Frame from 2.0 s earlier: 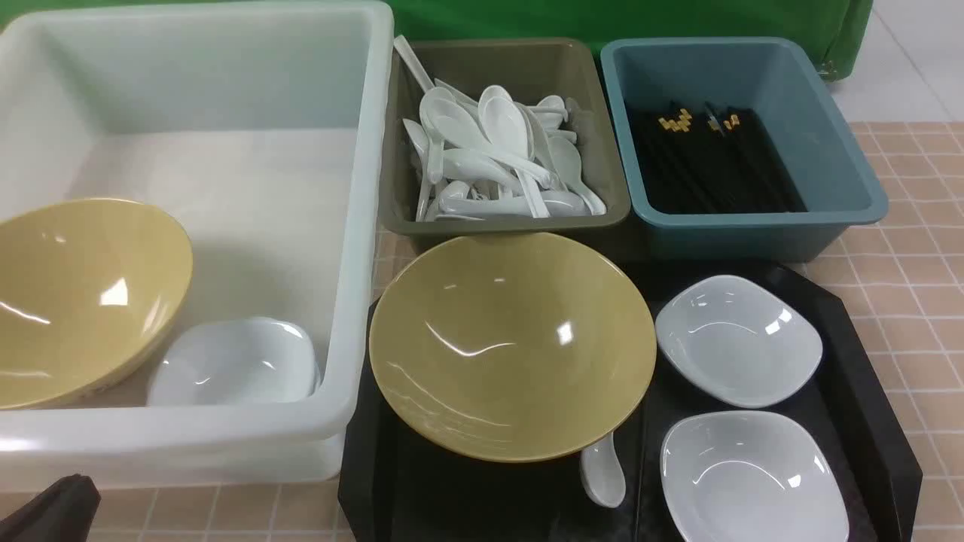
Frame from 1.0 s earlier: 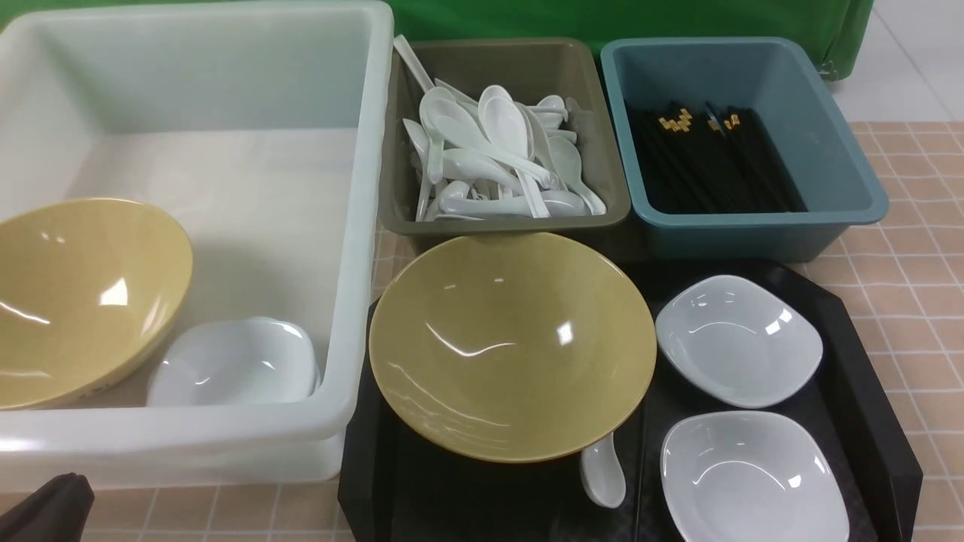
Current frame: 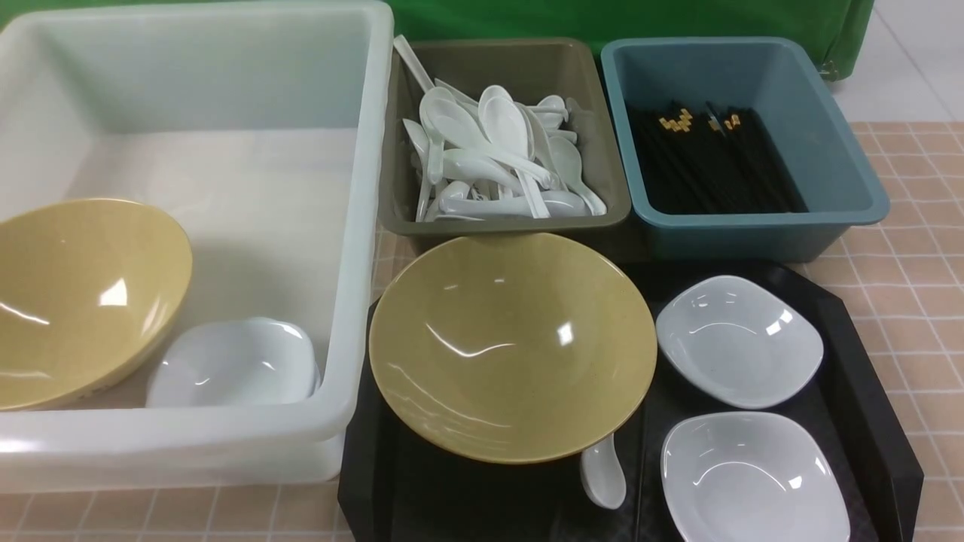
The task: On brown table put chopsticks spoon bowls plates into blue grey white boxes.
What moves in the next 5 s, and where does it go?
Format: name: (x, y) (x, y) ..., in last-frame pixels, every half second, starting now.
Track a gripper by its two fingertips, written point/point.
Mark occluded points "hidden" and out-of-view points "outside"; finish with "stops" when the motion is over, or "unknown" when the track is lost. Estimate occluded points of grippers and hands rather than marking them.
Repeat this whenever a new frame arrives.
large yellow bowl: (512, 346) (512, 346) (512, 346) (512, 346) (526, 363) (562, 403) (562, 400) (578, 388) (278, 260) (42, 169) (66, 230)
white soup spoon: (598, 437) (598, 437) (598, 437) (598, 437) (608, 450) (633, 482) (633, 482) (640, 479) (638, 470) stops
black chopstick: (580, 444) (580, 444) (580, 444) (580, 444) (580, 444) hidden hidden hidden hidden (613, 449) (613, 449)
robot's left gripper: outside outside (458, 249)/(458, 249) (562, 333)/(563, 333) (632, 441)/(632, 441) (563, 340)/(573, 348) (461, 308)/(506, 351) (489, 290)/(494, 294) outside outside outside
robot's right gripper: outside outside (922, 399)/(927, 398) (882, 406)/(887, 404) (881, 408)/(886, 405) (873, 427)/(878, 424) (872, 425)/(877, 422) (873, 426)/(878, 423) (874, 423)/(880, 420) (869, 426)/(874, 423) (866, 426)/(873, 422)

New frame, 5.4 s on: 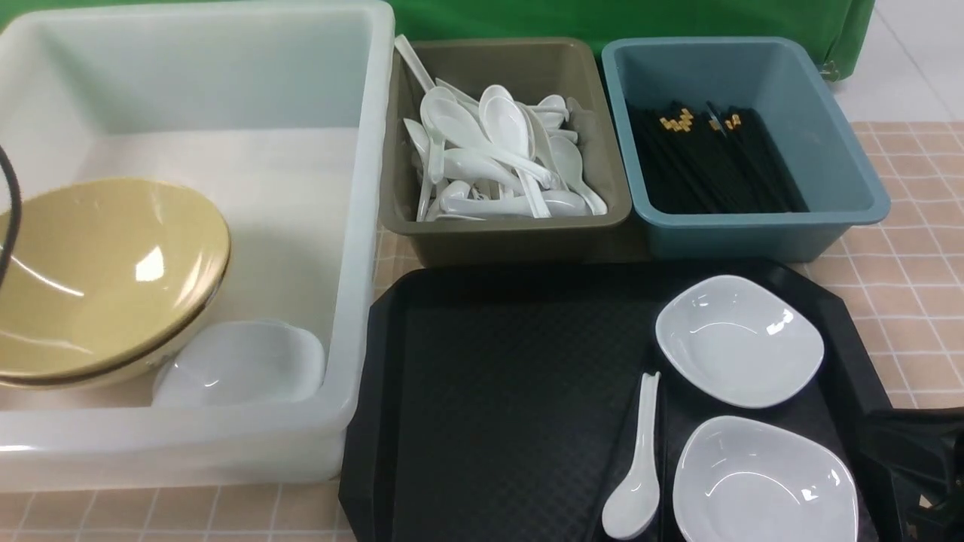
small white dish: (765, 488) (765, 488) (759, 488) (675, 361) (471, 266) (238, 277) (233, 339) (229, 345) stops
white soup spoon: (637, 464) (637, 464) (639, 464) (630, 464) (626, 464) (626, 465) (622, 463) stops
black chopstick: (613, 449) (613, 449) (613, 449) (578, 441) (557, 437) stops
robot's left gripper: outside (79, 143)/(79, 143) (33, 280)/(34, 281) outside outside outside outside outside (104, 200)/(105, 200) (272, 191)/(272, 191) (213, 218)/(214, 218)
robot's right gripper: (863, 438)/(875, 431) (820, 470)/(855, 450) (782, 492)/(827, 475) (775, 416)/(782, 412) (487, 165)/(495, 158) (287, 242)/(292, 233) (247, 316)/(264, 285) (321, 132)/(363, 81) (494, 203)/(497, 200) (673, 377)/(676, 373) (715, 437)/(718, 432)

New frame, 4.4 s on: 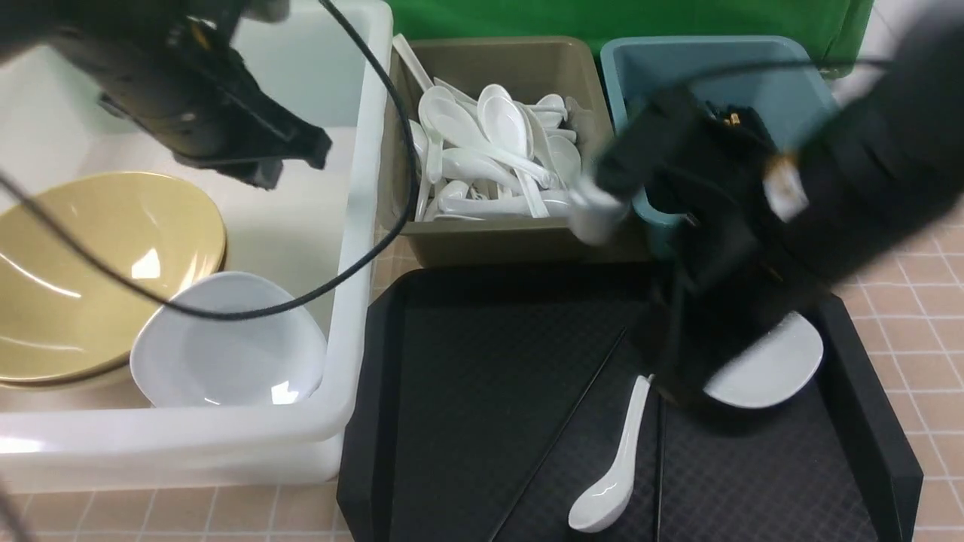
large yellow bowl: (83, 275) (77, 279) (51, 283) stops
small white dish: (229, 345) (229, 345) (221, 349) (221, 349) (221, 349) (229, 360) (236, 370) stops
white soup spoon: (618, 461) (618, 461) (618, 461) (618, 461) (618, 461) (621, 461) (622, 460) (613, 451) (581, 352) (520, 130) (479, 135)
black chopstick: (557, 437) (557, 437) (557, 437) (557, 437) (557, 437) (557, 437) (553, 435) (534, 428) (523, 423) stops
robot's left gripper: (267, 176)/(267, 177) (234, 218)/(235, 218) (179, 159)/(179, 159) (226, 269)/(226, 269) (223, 234)/(224, 234) (276, 296)/(277, 297) (199, 159)/(200, 159) (31, 387)/(31, 387) (52, 383)/(52, 384) stops
robot's right gripper: (644, 348)/(646, 344) (717, 440)/(720, 435) (712, 433)/(715, 427) (712, 434)/(716, 428) (705, 422)/(710, 414) (693, 401)/(699, 392) (644, 453)/(671, 435) (595, 452)/(624, 439) (593, 380)/(599, 377) (502, 69)/(509, 65) (596, 147)/(634, 134)

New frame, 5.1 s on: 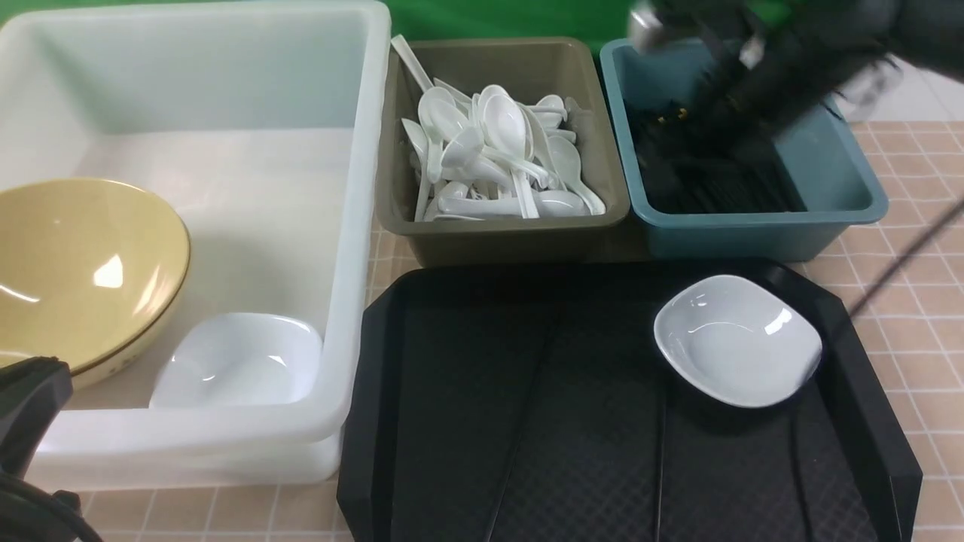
small white dish: (740, 342) (740, 342) (748, 344) (752, 345) (731, 353) (697, 291) (386, 192) (245, 338) (230, 364) stops
black chopstick: (660, 440) (660, 440) (660, 440) (660, 440) (660, 440) (660, 440) (660, 440) (660, 440) (661, 440) (670, 414) (716, 224)
robot's left gripper: (54, 378)/(55, 378) (51, 374)/(52, 374) (39, 378)/(40, 378) (15, 389)/(16, 390) (11, 391)/(12, 391) outside outside outside outside outside outside
robot's right gripper: (652, 196)/(691, 184) (734, 313)/(778, 296) (747, 330)/(761, 324) (759, 263)/(774, 255) (738, 334)/(772, 314) (765, 278)/(772, 275) (394, 135)/(402, 131) (266, 233)/(310, 197) (551, 310)/(600, 291) (633, 405)/(674, 395) (654, 360)/(661, 356)

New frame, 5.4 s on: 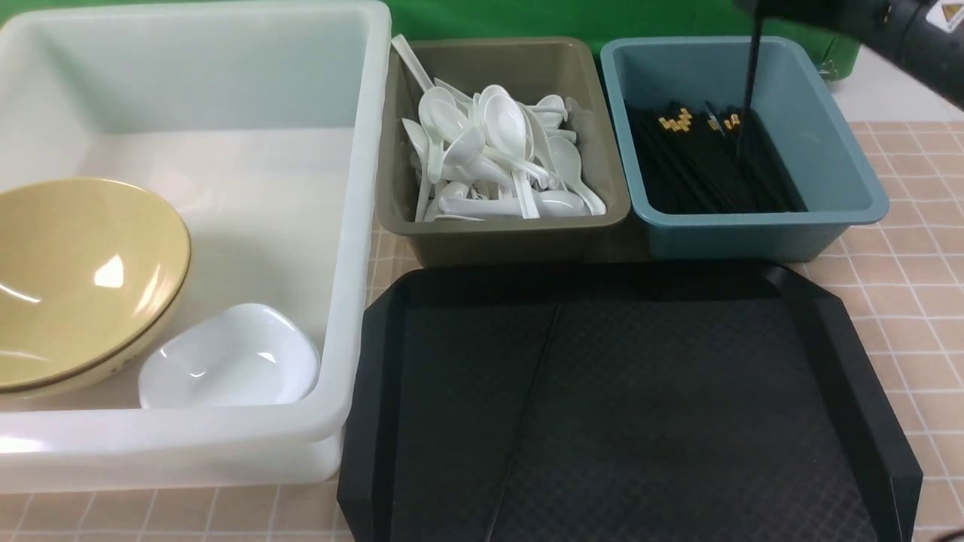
black chopstick: (752, 72) (744, 106) (737, 139) (731, 166) stops
black chopstick: (523, 423) (523, 423) (523, 423) (535, 420) (597, 403) (655, 297) (714, 190) (721, 168) stops
robot's right gripper: outside (692, 74)/(738, 70) (520, 379)/(568, 362) (533, 410)/(543, 403) (559, 379)/(563, 375) outside (723, 34)/(764, 31) (890, 74)/(895, 70) (876, 508)/(880, 506) outside outside

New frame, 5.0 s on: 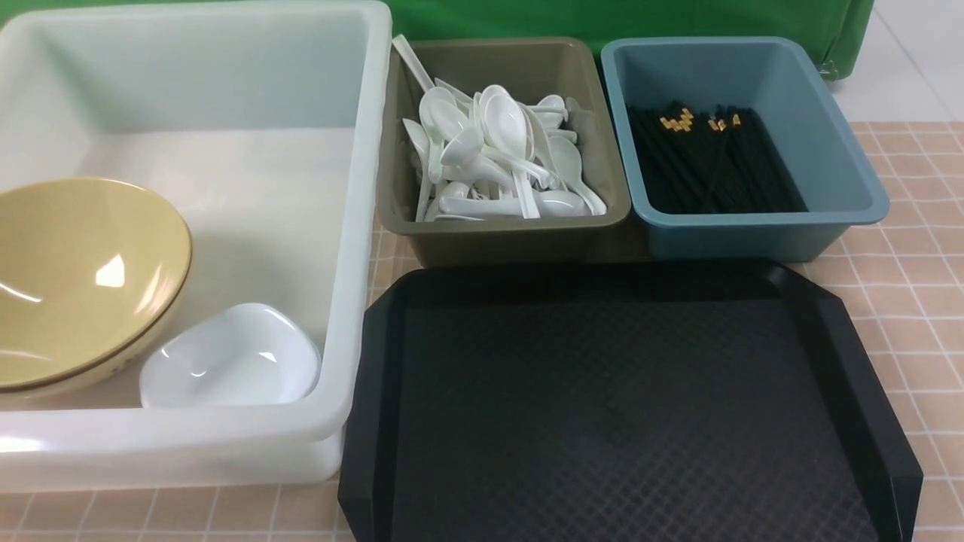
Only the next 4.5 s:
robot's left gripper: outside outside outside outside (47, 482)/(48, 482) (68, 489)/(69, 489) stops

